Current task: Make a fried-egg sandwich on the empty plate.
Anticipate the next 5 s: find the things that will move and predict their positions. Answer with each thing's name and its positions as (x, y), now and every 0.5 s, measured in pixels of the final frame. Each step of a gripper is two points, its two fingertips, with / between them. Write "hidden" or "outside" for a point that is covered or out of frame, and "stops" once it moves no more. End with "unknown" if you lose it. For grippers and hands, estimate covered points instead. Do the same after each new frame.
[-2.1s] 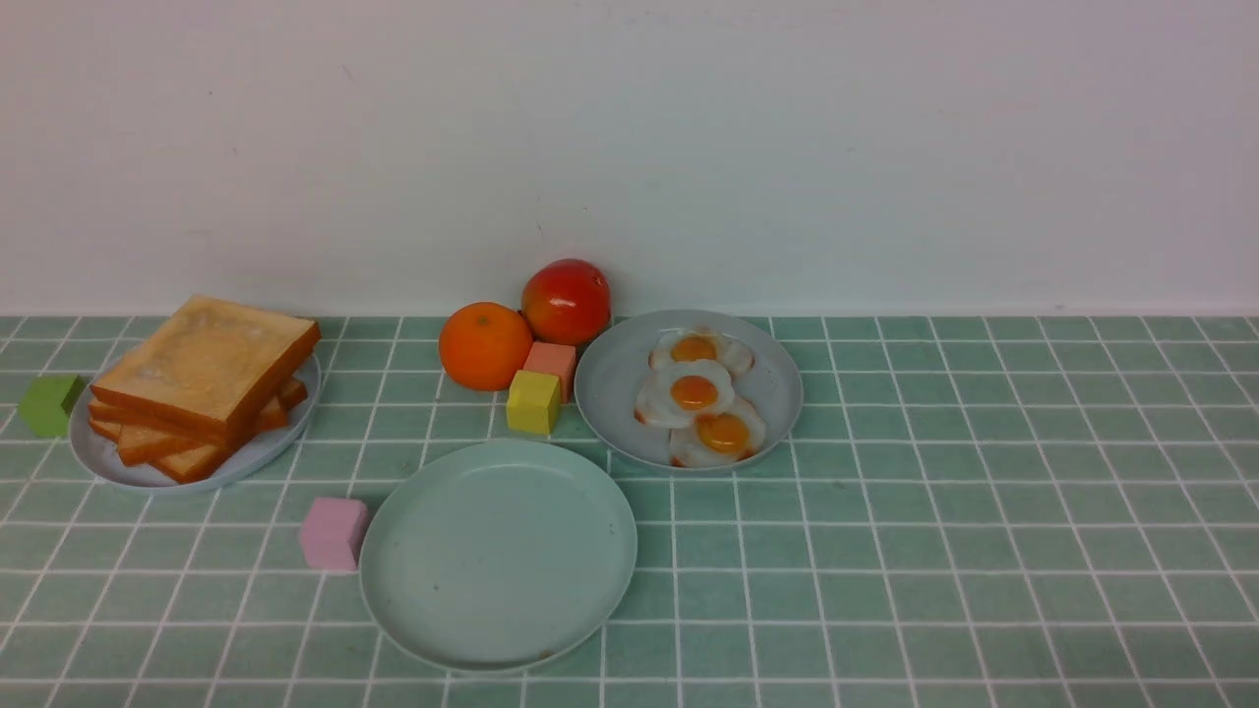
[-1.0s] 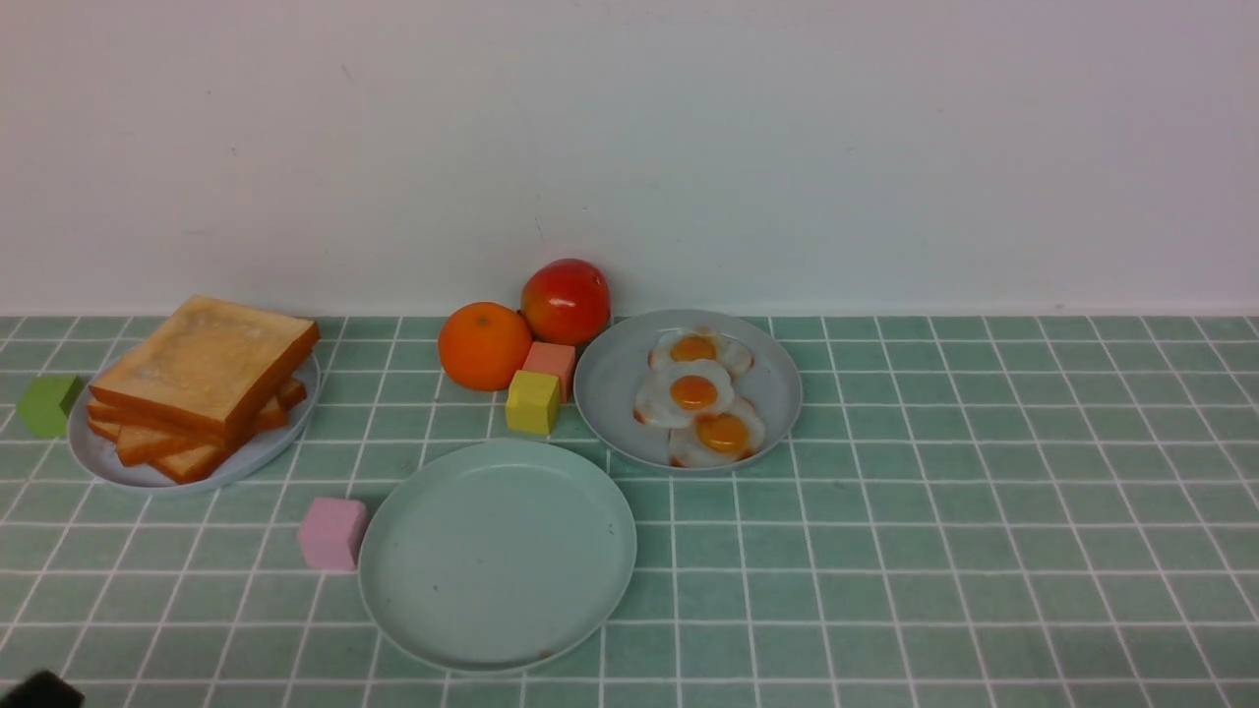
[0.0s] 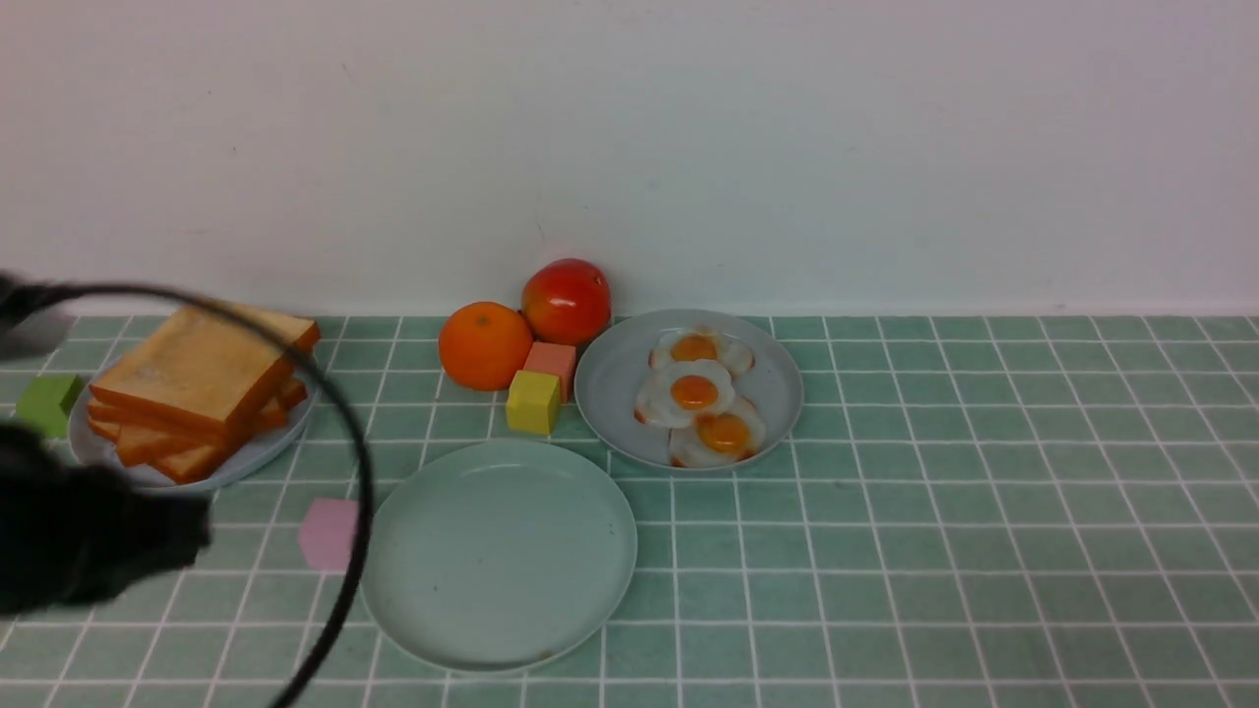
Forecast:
toast slice: (207, 366) (204, 369) (198, 374) (190, 370) (177, 360) (291, 423) (482, 534) (496, 549) stops
robot's left gripper: (178, 544)/(178, 544) (252, 363)/(252, 363) (214, 345)/(264, 362) (240, 379)/(274, 392) (227, 352)/(239, 356) (363, 427)/(375, 433) (531, 534)/(539, 543) (509, 540)/(547, 585) (453, 418)/(453, 418) (177, 585)/(177, 585) (210, 553)/(210, 553)
robot's right gripper: outside outside outside outside outside outside outside outside (999, 452)/(1031, 444) (768, 407)/(802, 415) (716, 365)/(747, 373)

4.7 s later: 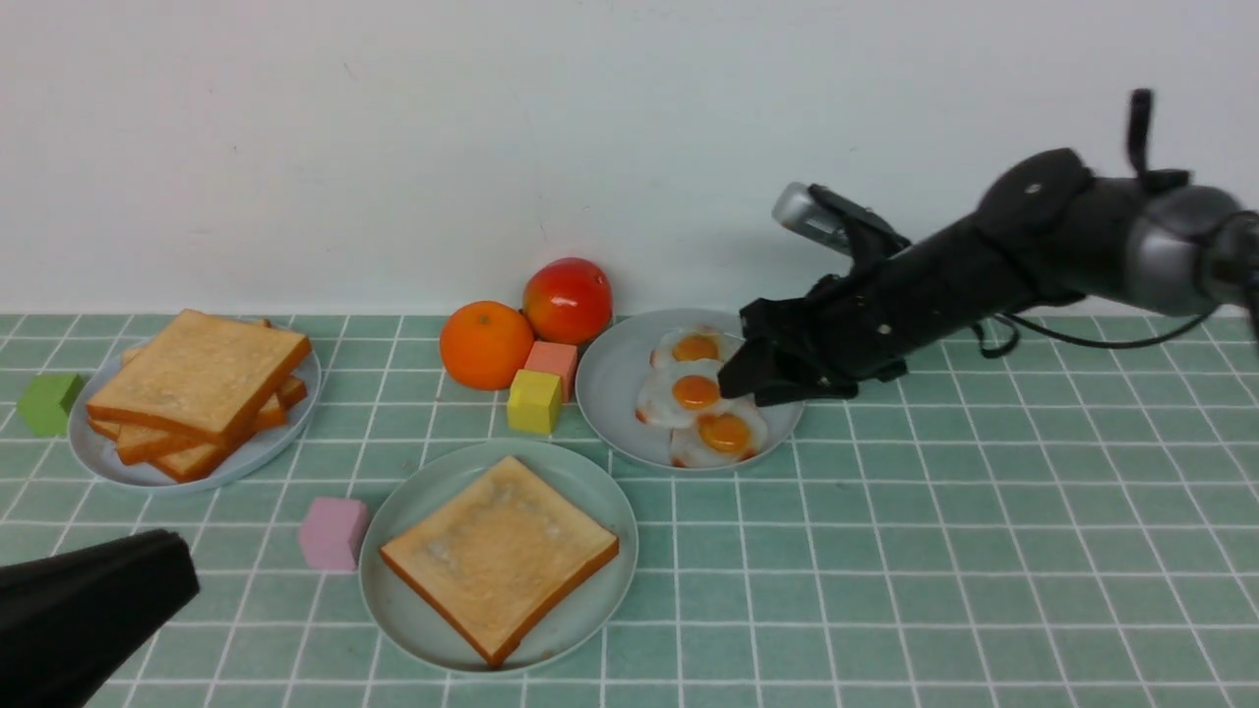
fried egg: (685, 393) (685, 393) (685, 393) (679, 395) (674, 395) (673, 395) (689, 331) (537, 488) (499, 544) stops
robot's left gripper: (177, 567)/(177, 567) (212, 554)/(212, 554) (212, 555)/(212, 555) (215, 557)/(215, 557) (215, 556)/(215, 556) (216, 556)/(216, 556) (216, 588)/(216, 588) (196, 607)/(197, 607) (195, 606)/(196, 606) (208, 673)/(210, 674) (418, 553)/(418, 553)
robot's right gripper: (723, 385)/(755, 393) (718, 371)/(749, 379) (707, 360)/(737, 369) (696, 375)/(726, 383) (694, 379)/(724, 387) (706, 380)/(714, 383) (734, 269)/(741, 271) (568, 462)/(575, 463) (531, 499)/(542, 503) (613, 428)/(645, 439) (1030, 380)/(1033, 379)

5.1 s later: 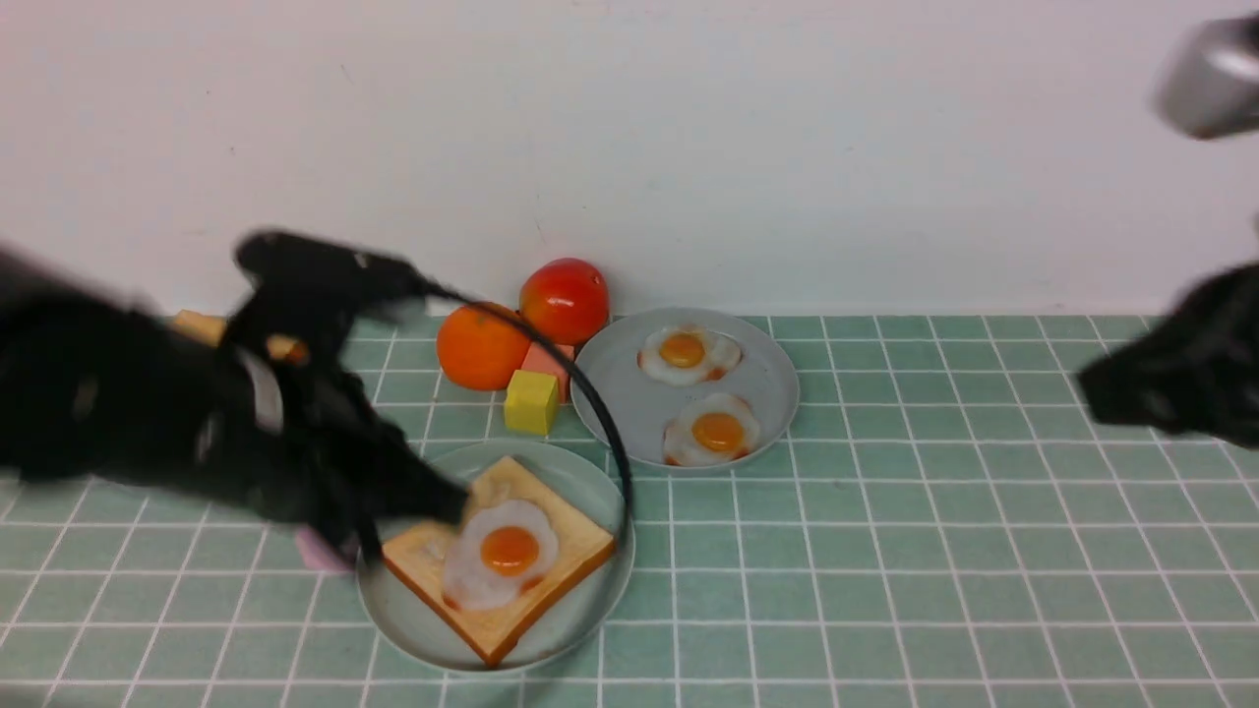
toast slice: (199, 378) (199, 378) (197, 382) (197, 382) (273, 403) (420, 488) (489, 540) stops
robot's left gripper: (402, 495)/(402, 495) (228, 356)/(247, 361) (252, 374)/(298, 391) (260, 376)/(281, 383) (247, 324)/(250, 325) (559, 505)/(562, 507) (557, 544)/(560, 547) (547, 522)/(593, 559) (510, 394)/(510, 394) (218, 700)/(218, 700) outside
robot's right gripper: (1092, 393)/(1095, 392) (1213, 426)/(1217, 424) (1167, 476)/(1170, 475) (1157, 483)/(1161, 481) (1157, 483)/(1163, 480) (1190, 481)/(1196, 478) (1189, 504)/(1197, 500) (1203, 514)/(1210, 510) outside outside outside

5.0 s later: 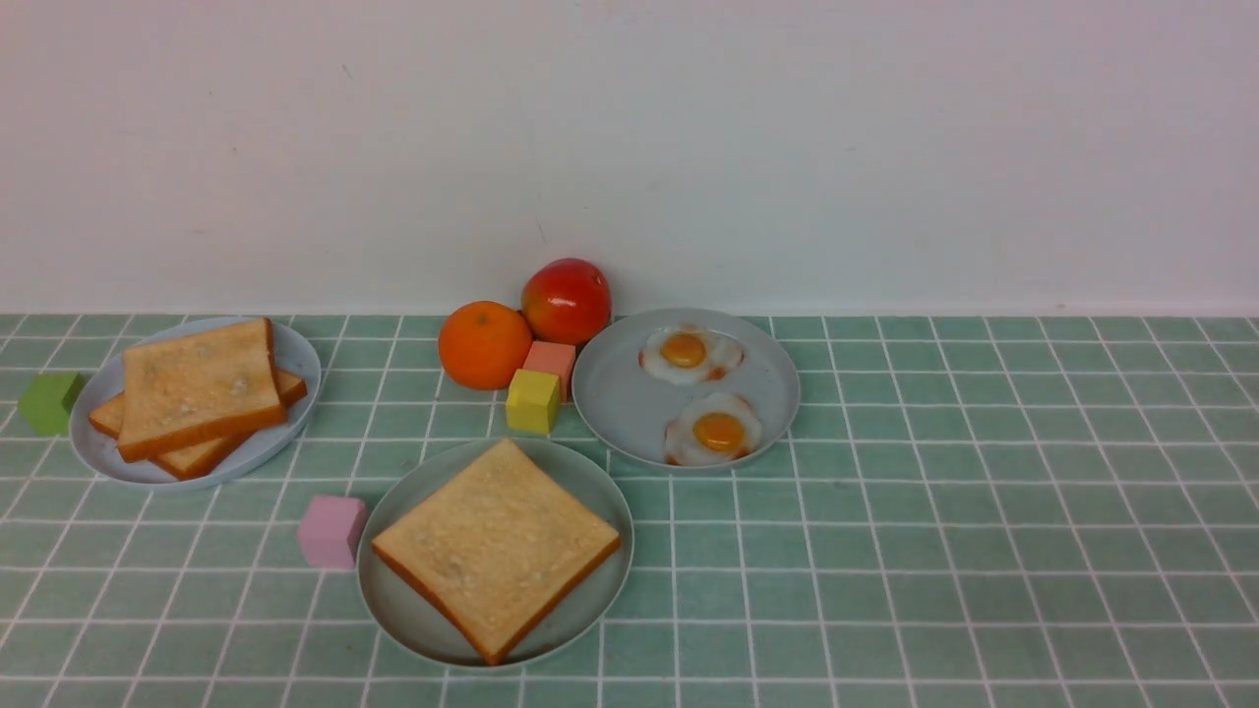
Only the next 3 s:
robot's left gripper: outside outside outside outside (118, 679)/(118, 679) outside outside

